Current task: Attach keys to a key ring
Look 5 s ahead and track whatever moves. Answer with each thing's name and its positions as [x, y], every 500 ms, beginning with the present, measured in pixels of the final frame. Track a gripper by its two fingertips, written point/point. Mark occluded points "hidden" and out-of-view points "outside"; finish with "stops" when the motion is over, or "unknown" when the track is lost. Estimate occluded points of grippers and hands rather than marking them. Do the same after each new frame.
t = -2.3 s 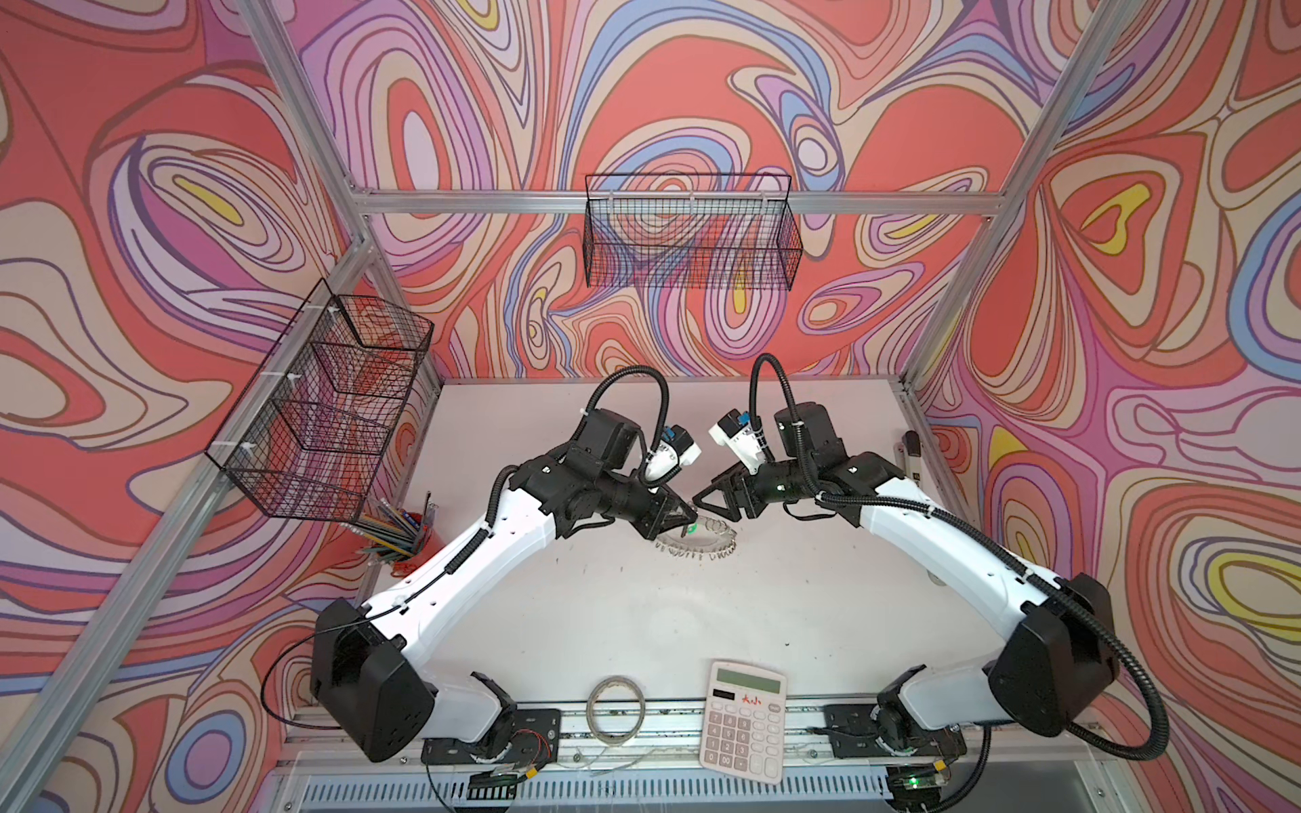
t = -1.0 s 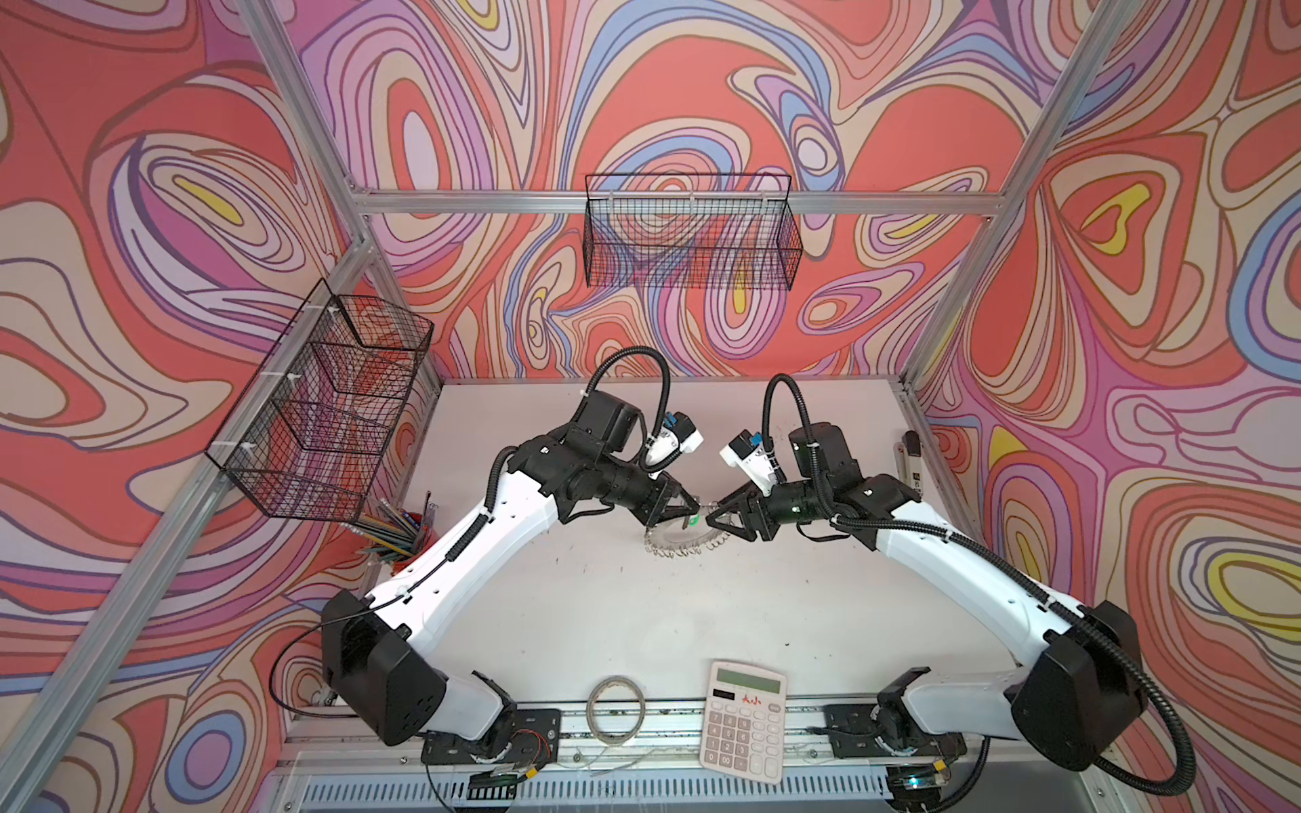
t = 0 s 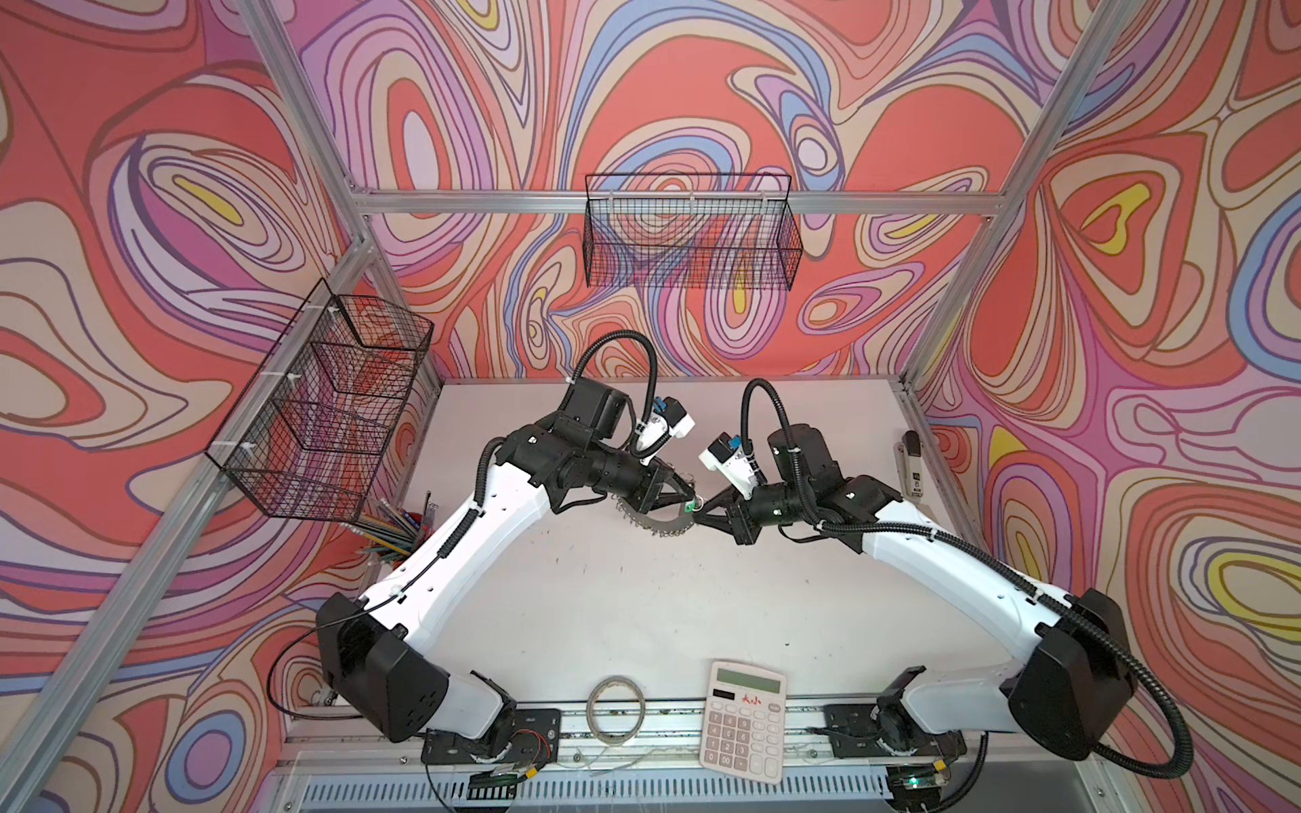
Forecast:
metal key ring disc: [657, 508] [681, 514] [685, 512] [677, 514] [685, 514] [684, 504] [683, 494] [681, 487] [677, 484] stops
key with green tag: [691, 506] [688, 505] [686, 505] [687, 502] [689, 498] [689, 499] [693, 491] [696, 481] [692, 479] stops
robot's left gripper: [692, 496]/[692, 496] [690, 492]/[690, 493] [690, 493]/[690, 493] [689, 488]/[690, 489] [689, 488]/[690, 488] [692, 492]/[692, 492] [685, 485]/[689, 487] [655, 476]/[666, 480] [663, 448]/[672, 449] [671, 450]/[678, 450] [674, 452]/[682, 452]
robot's right gripper: [694, 518]/[694, 518] [696, 515]/[700, 509] [698, 513]/[710, 497] [686, 509]/[696, 495] [691, 505]/[691, 505] [692, 490]/[692, 490] [691, 491]/[691, 491] [694, 478]/[694, 478] [688, 481]/[688, 481] stops

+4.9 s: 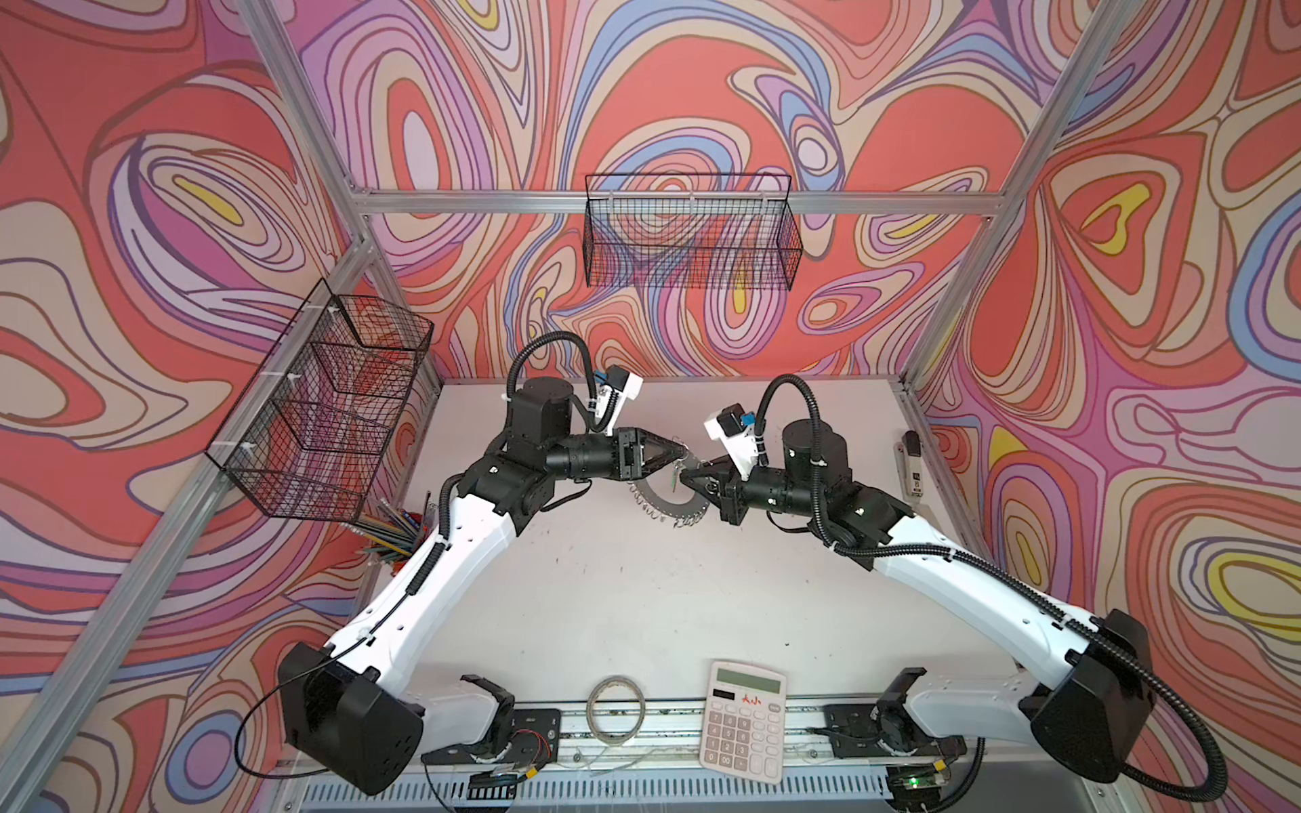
key with green tag: [685, 478] [685, 478] [683, 478] [681, 478] [659, 476] [650, 480] [646, 481] [644, 477] [653, 474] hidden [657, 477]
robot's right gripper: [681, 477]/[681, 477] [681, 477]/[681, 477] [679, 478]/[679, 478] [678, 478]/[678, 478] [680, 473]/[696, 451] [661, 480]/[678, 454] [646, 482]/[664, 454] [653, 464]/[666, 450] [662, 466]/[683, 444] [651, 476]/[671, 450] [656, 464]/[656, 464]

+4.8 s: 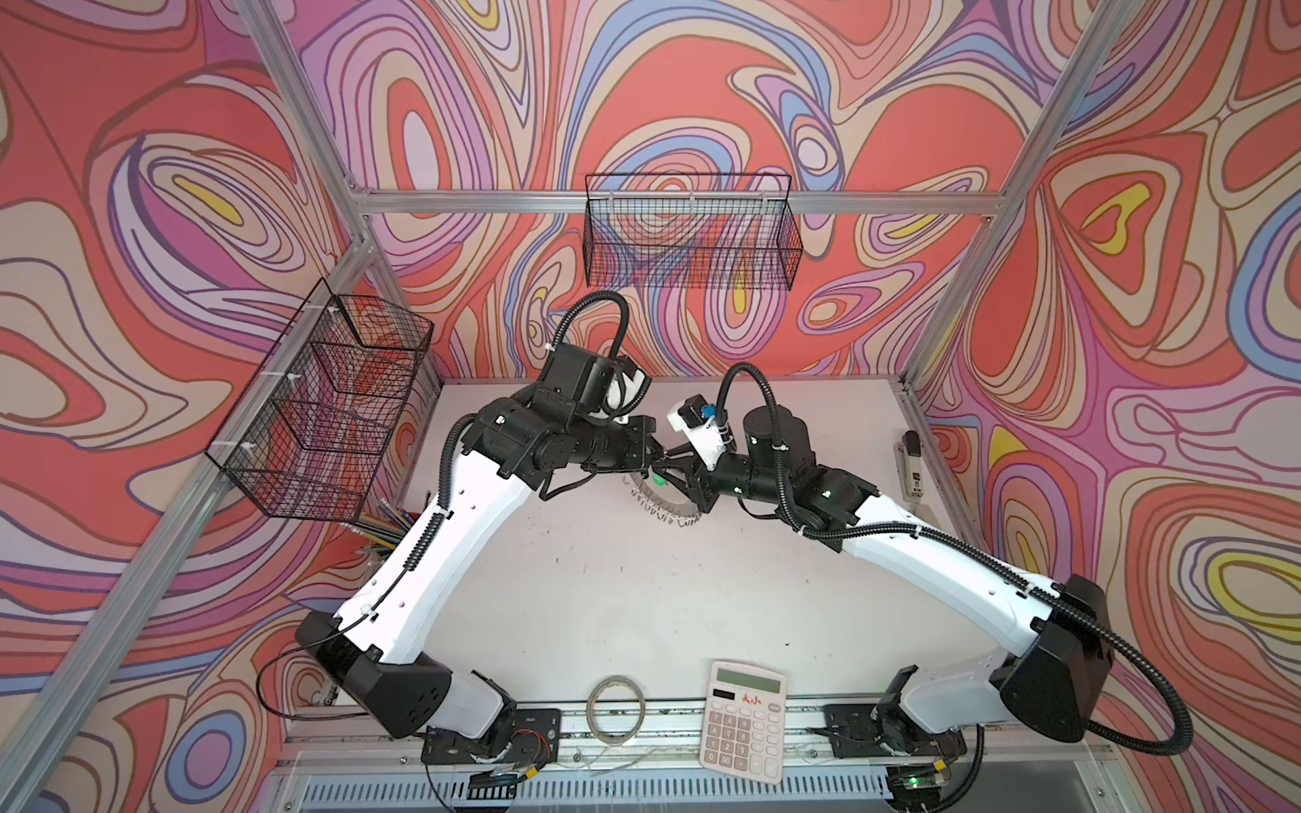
robot's left gripper: [662, 453]/[662, 453] [663, 451]/[663, 451] [647, 452]/[661, 453] [660, 448]/[671, 447] [666, 444]/[675, 444] [668, 438]/[676, 438] [674, 438]/[679, 438] [672, 433]/[672, 433] [661, 454]/[661, 454] [659, 460]/[659, 460] [609, 454]/[627, 453]

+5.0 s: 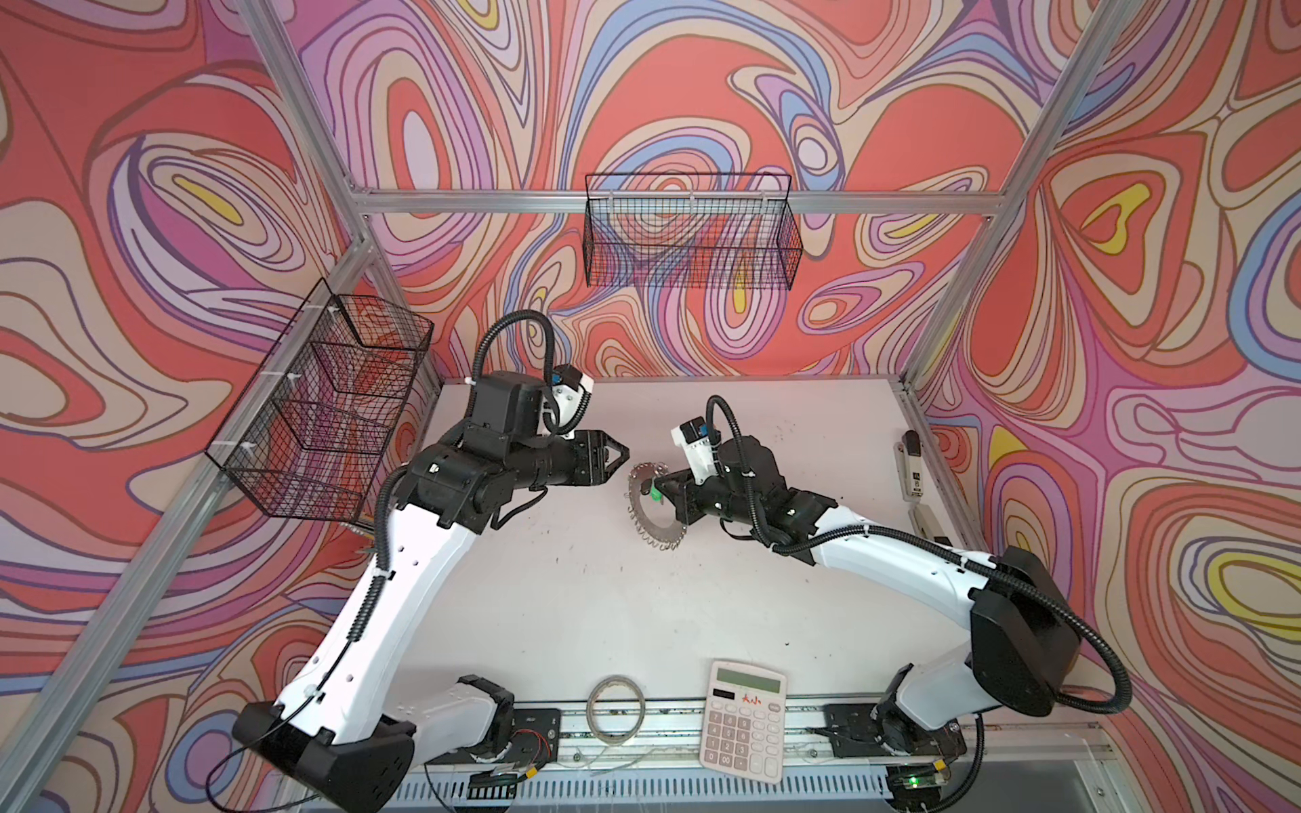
metal key ring disc: [657, 506] [659, 494] [656, 497] [654, 501] [653, 500] [652, 499] [652, 496] [665, 499] [664, 506] [652, 516] [640, 535]
key with green tag: [655, 492] [659, 482] [656, 483] [654, 485] [653, 485] [652, 483] [651, 478] [660, 483] [657, 492] [646, 504] [636, 516]
robot's left gripper: [610, 454]/[628, 453] [633, 464]/[645, 462] [653, 460]/[663, 458] [659, 461]/[668, 459] [664, 460]/[668, 459] [665, 457]/[667, 457] [657, 450]/[657, 450] [651, 476]/[651, 476] [650, 486]/[650, 486] [644, 475]/[651, 475] [622, 494]/[636, 494]
robot's right gripper: [656, 483]/[656, 483] [662, 470]/[662, 470] [660, 470]/[660, 470] [655, 471]/[655, 471] [654, 472]/[654, 472] [654, 472]/[655, 472] [653, 462]/[653, 462] [657, 484]/[657, 484] [659, 488]/[659, 488] [647, 501]/[647, 501] [637, 505]/[637, 505]

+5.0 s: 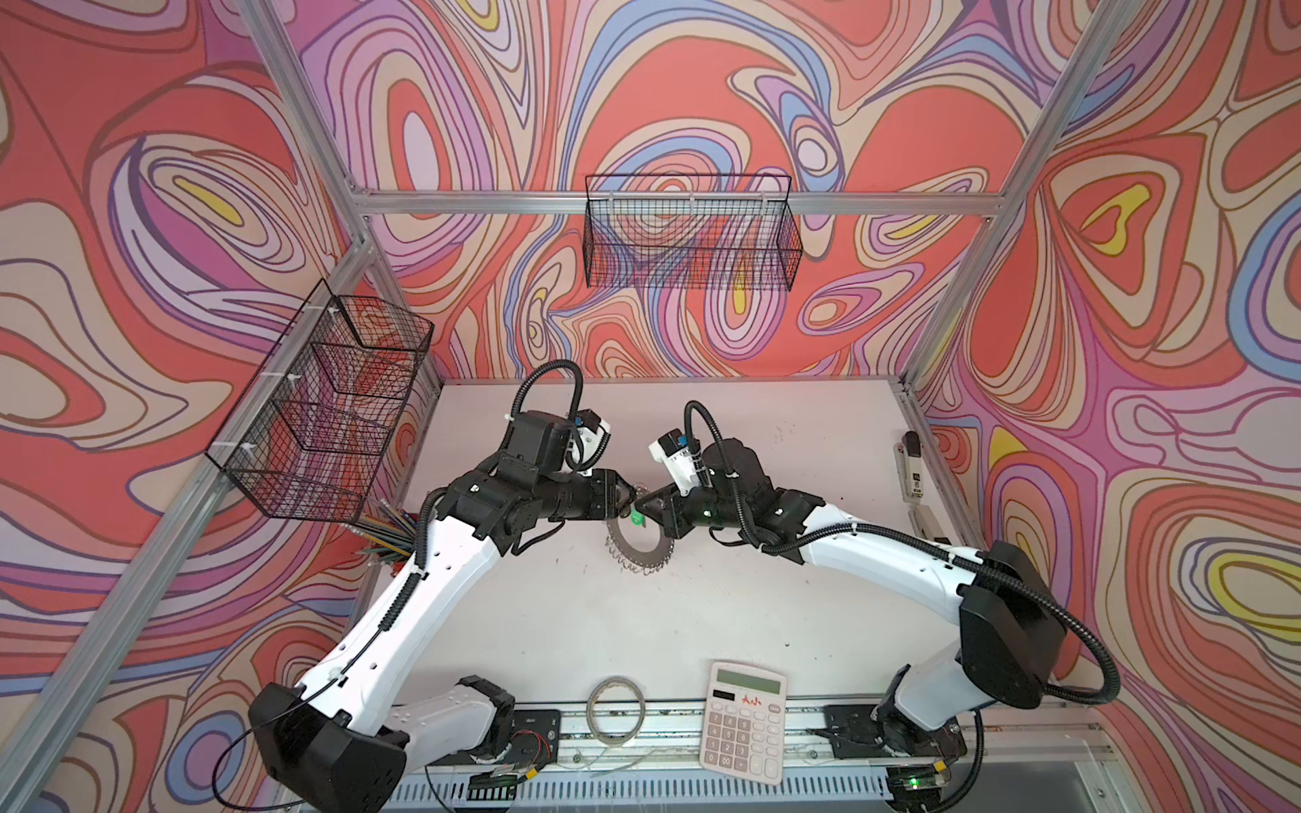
robot's left gripper: [622, 494]/[636, 494] [630, 482]/[643, 479] [637, 480]/[648, 478] [642, 479]/[642, 479] [642, 474]/[642, 474] [643, 488]/[643, 488] [632, 480]/[646, 481] [625, 502]/[638, 500] [634, 483]/[646, 480] [638, 479]/[648, 476] [643, 478]/[644, 478]

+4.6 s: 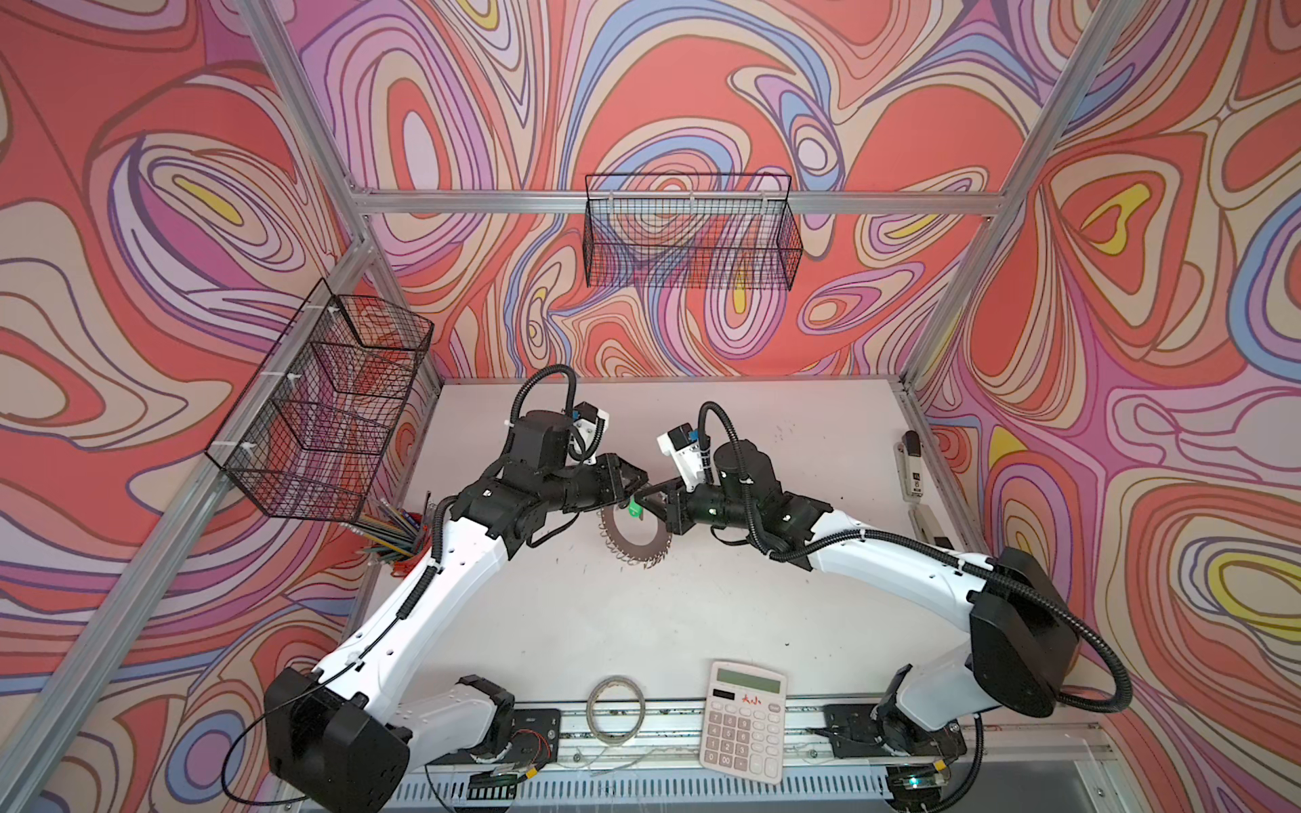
metal key ring disc: [636, 524] [634, 523] [633, 521] [634, 524] [649, 497] [653, 494] [651, 496] [652, 494] [670, 497] [677, 502] [676, 507]
key with green tag: [634, 508] [632, 506] [629, 505] [630, 510] [651, 481] [657, 476] [655, 477] [658, 481] [676, 492] [680, 500] [679, 503]
robot's left gripper: [640, 479]/[646, 477] [642, 478]/[642, 478] [632, 478]/[632, 478] [633, 484]/[633, 484] [583, 477]/[604, 473] [612, 490]/[625, 484] [625, 482]/[625, 482] [626, 482]/[626, 482] [643, 484]/[643, 484] [656, 493]/[656, 493] [637, 498]/[654, 487]
robot's right gripper: [636, 497]/[636, 497] [637, 498]/[637, 498] [632, 492]/[632, 492] [629, 499]/[629, 499] [656, 479]/[656, 479] [665, 466]/[665, 466] [664, 466]/[664, 466] [709, 441]/[708, 444] [760, 414]/[775, 417] [776, 436]/[798, 440] [773, 440]/[795, 445]

